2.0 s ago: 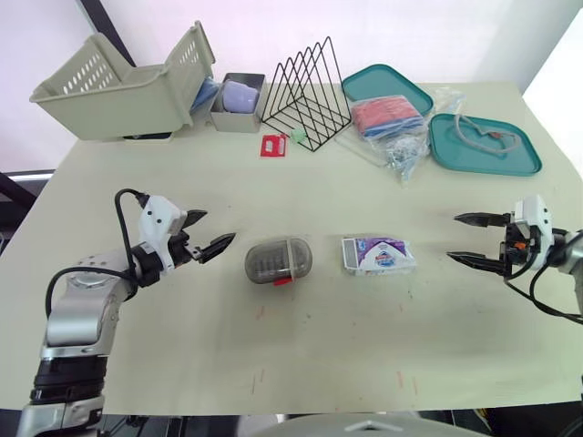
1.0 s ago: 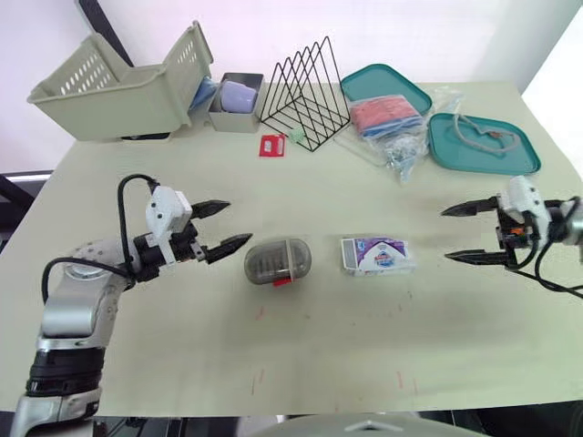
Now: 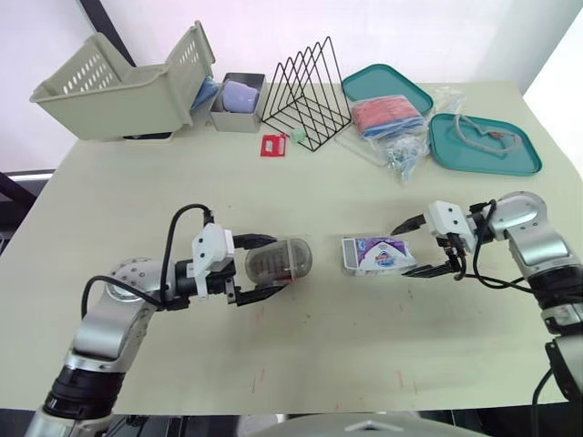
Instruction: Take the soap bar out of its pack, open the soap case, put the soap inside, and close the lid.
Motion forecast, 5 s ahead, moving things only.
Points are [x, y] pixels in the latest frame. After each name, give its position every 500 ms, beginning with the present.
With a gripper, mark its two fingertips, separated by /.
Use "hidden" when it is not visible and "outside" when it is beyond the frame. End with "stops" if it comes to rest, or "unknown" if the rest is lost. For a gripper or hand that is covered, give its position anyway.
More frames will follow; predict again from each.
purple and white soap pack: [377, 256] [374, 256] [374, 261] [404, 251] [423, 245] [454, 223] [479, 194] [484, 197] [489, 200] stops
green soap bar: hidden hidden [353, 267] [379, 258] [385, 255] stops
right gripper: [391, 234]/[401, 275] [395, 237]/[395, 264] [400, 244]/[402, 254] [433, 238]/[435, 247] [452, 230]/[455, 239] [482, 217]/[481, 226] [502, 199]/[495, 206] [498, 192]/[494, 197] [495, 184]/[493, 188] [480, 202]/[481, 217] [462, 225]/[465, 255]

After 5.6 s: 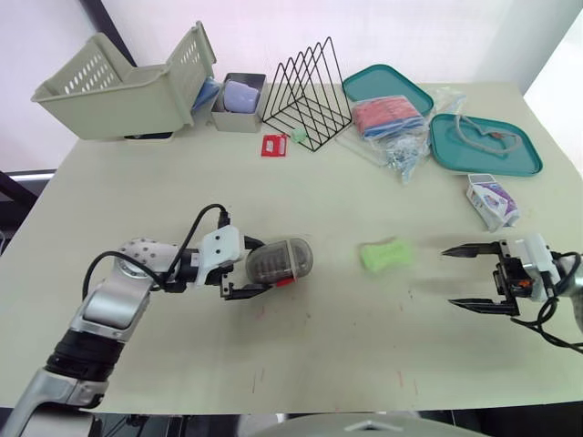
translucent grey soap case body: [271, 261] [273, 260] [276, 254] [290, 234] [322, 234] [325, 233] [326, 232] [327, 231] [328, 229] [325, 232] [323, 235]
translucent domed lid: [301, 258] [303, 256] [306, 250] [322, 230] [359, 230] [361, 230] [363, 229] [365, 227] [367, 225] [393, 226] [450, 228]
slotted grey soap tray: [277, 263] [279, 262] [282, 255] [297, 236] [330, 235] [333, 234] [335, 234] [335, 232] [336, 231] [333, 233] [331, 237]
left gripper: [269, 246]/[272, 286] [269, 244]/[274, 282] [270, 238]/[278, 275] [284, 217]/[292, 257] [315, 213]/[324, 258] [318, 212]/[326, 257] [320, 212]/[328, 256] [320, 211]/[329, 255] [321, 209]/[330, 254] [318, 212]/[328, 257] [315, 216]/[325, 259]
right gripper: [441, 253]/[447, 300] [440, 256]/[448, 303] [437, 252]/[445, 298] [413, 223]/[421, 255] [365, 217]/[371, 220] [358, 220]/[365, 223] [354, 222]/[361, 225] [356, 223]/[362, 225] [357, 223]/[363, 226] [382, 224]/[387, 226] [437, 228]/[441, 229]

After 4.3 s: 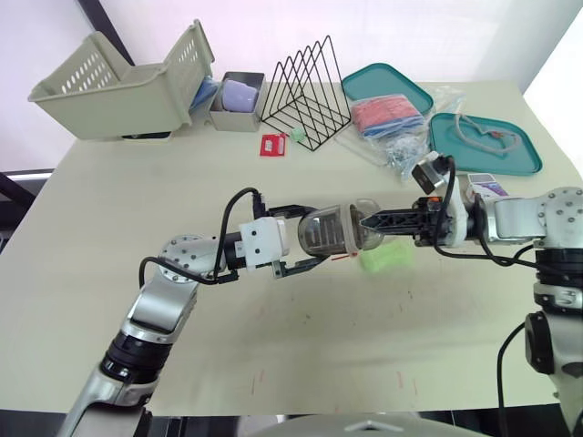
translucent grey soap case body: [326, 230] [324, 234] [323, 235] [323, 236] [316, 240] [308, 244] [307, 246] [316, 249] [313, 251] [278, 254] [278, 254]
translucent domed lid: [370, 225] [427, 227] [442, 229] [429, 231] [424, 232] stops
slotted grey soap tray: [334, 232] [332, 235] [331, 237] [330, 237] [324, 240] [315, 245] [314, 247] [323, 251] [332, 255] stops
left gripper: [320, 210]/[330, 256] [316, 214]/[326, 258] [315, 216]/[325, 259] [315, 216]/[325, 260] [309, 221]/[317, 263] [302, 227]/[307, 266] [300, 230]/[302, 266] [307, 233]/[308, 268] [304, 235]/[305, 269] [272, 239]/[272, 273] [272, 238]/[272, 273]
right gripper: [360, 222]/[365, 225] [415, 226]/[419, 228] [430, 226]/[434, 228] [426, 218]/[438, 212] [431, 237]/[441, 252] [436, 266]/[436, 314] [431, 264]/[430, 311] [429, 263]/[426, 309] stops

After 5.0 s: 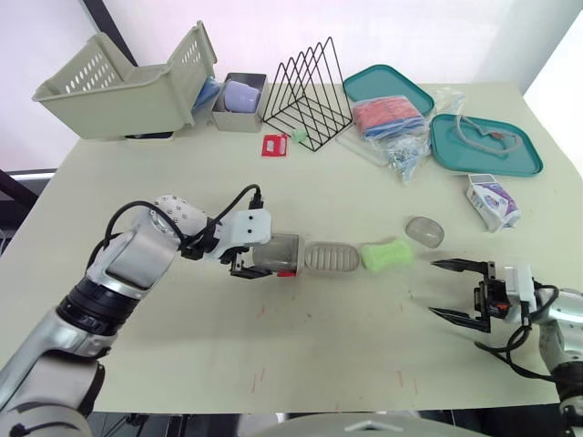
green soap bar: [386, 255] [386, 255] [386, 255] [386, 255] [386, 255] [386, 255] [379, 256] [343, 251] [332, 254] stops
left gripper: [272, 238]/[272, 273] [273, 233]/[273, 273] [278, 227]/[282, 274] [275, 240]/[280, 289] [268, 260]/[275, 310] [261, 280]/[270, 331] [261, 276]/[271, 327] [261, 272]/[272, 322] [260, 270]/[272, 319] [258, 263]/[272, 311] [256, 257]/[271, 302]
right gripper: [430, 263]/[428, 307] [434, 263]/[431, 309] [426, 249]/[429, 297] [410, 244]/[416, 290] [391, 242]/[399, 285] [373, 240]/[383, 280] [369, 245]/[374, 271] [335, 236]/[335, 265] [327, 237]/[326, 265] [336, 229]/[334, 262] [344, 221]/[343, 259]

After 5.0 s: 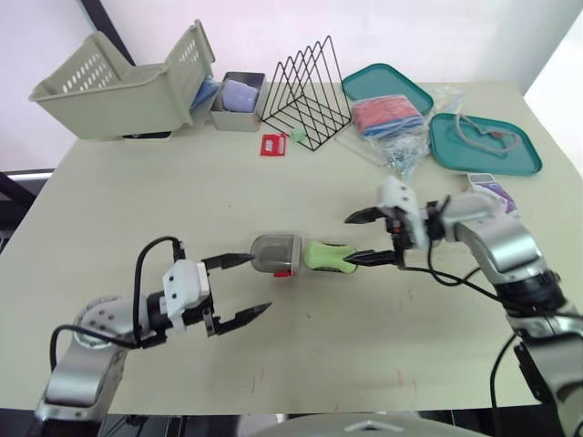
left gripper: [256, 257]/[271, 302] [263, 238]/[266, 281] [271, 227]/[265, 268] [276, 230]/[269, 269] [277, 232]/[271, 273] [278, 234]/[272, 274] [278, 235]/[272, 274] [278, 236]/[273, 275] [278, 235]/[275, 274] stops
right gripper: [344, 221]/[343, 259] [372, 245]/[369, 287] [389, 261]/[385, 306] [391, 265]/[385, 309] [392, 268]/[386, 311] [392, 269]/[387, 313] [383, 253]/[378, 298] [354, 237]/[349, 279] [339, 238]/[332, 277] [338, 241]/[332, 277] [338, 245]/[334, 278]

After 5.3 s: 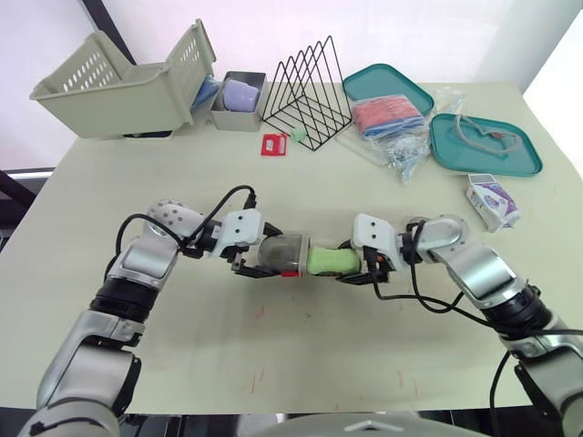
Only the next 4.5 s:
green soap bar: [333, 261] [329, 256] [321, 254] [313, 253] [313, 251] [314, 250] [313, 248] [318, 245] [323, 243] [323, 242]
translucent grey soap case body: [283, 254] [297, 254] [306, 253] [306, 252] [307, 251] [308, 249] [308, 247] [313, 245] [318, 243] [319, 242]
slotted grey soap tray: [333, 261] [329, 257] [321, 255] [313, 254] [314, 252] [315, 251] [314, 249] [319, 246] [324, 243] [324, 243]
left gripper: [283, 234]/[281, 272] [297, 235]/[295, 273] [305, 234]/[303, 272] [306, 233]/[304, 272] [307, 232]/[305, 270] [307, 230]/[306, 268] [307, 228]/[306, 267] [312, 225]/[312, 265] [317, 223]/[317, 263] [318, 222]/[318, 262]
right gripper: [338, 247]/[335, 279] [333, 241]/[331, 273] [339, 237]/[338, 272] [347, 236]/[346, 270] [345, 240]/[345, 263] [344, 245]/[344, 255] [356, 248]/[352, 259] [355, 251]/[348, 259] [338, 250]/[330, 251] [329, 248]/[318, 247]

